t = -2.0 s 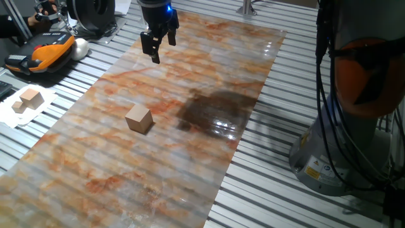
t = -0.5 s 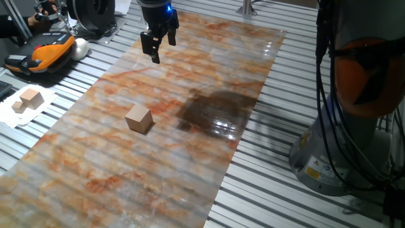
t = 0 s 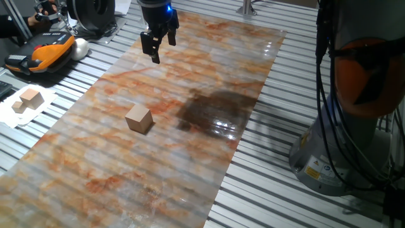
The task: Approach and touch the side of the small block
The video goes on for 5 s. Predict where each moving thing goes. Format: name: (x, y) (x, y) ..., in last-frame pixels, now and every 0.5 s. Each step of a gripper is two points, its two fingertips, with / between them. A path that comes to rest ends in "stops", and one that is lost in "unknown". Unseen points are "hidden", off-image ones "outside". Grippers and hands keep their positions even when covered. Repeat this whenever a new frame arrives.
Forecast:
gripper: (156, 62)/(172, 45) (156, 62)/(172, 45) (159, 61)/(170, 50) (163, 59)/(167, 54) (165, 57)/(165, 57) stops

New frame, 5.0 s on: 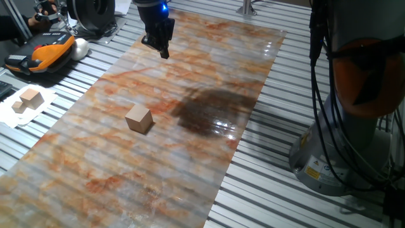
gripper: (165, 57)/(165, 57) (165, 57)/(165, 57) (165, 57)/(165, 57) (165, 57)/(165, 57) (164, 57)/(164, 57) (165, 57)/(165, 57) (164, 57)/(164, 57) (165, 57)/(165, 57) (165, 57)/(165, 57) (165, 57)/(165, 57) (150, 63)/(150, 63)

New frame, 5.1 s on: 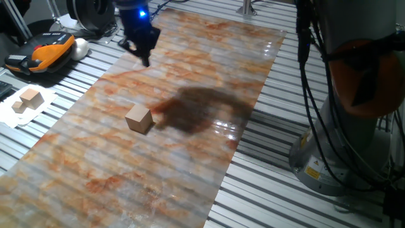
gripper: (146, 65)/(146, 65) (132, 79)/(132, 79) (122, 96)/(122, 96) (113, 107)/(113, 107) (113, 114)/(113, 114) (116, 117)/(116, 117) (120, 122)/(120, 122) (124, 123)/(124, 123) (125, 125)/(125, 125) (126, 125)/(126, 125) (128, 124)/(128, 124)

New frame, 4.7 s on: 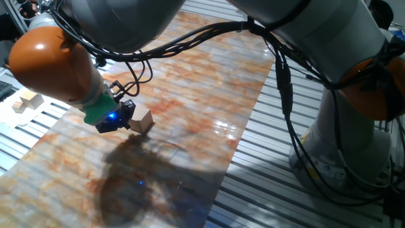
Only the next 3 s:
gripper: (126, 125)/(126, 125) (129, 124)/(129, 124) (126, 124)/(126, 124) (118, 124)/(118, 124) (116, 122)/(116, 122) (118, 118)/(118, 118) (118, 117)/(118, 117)

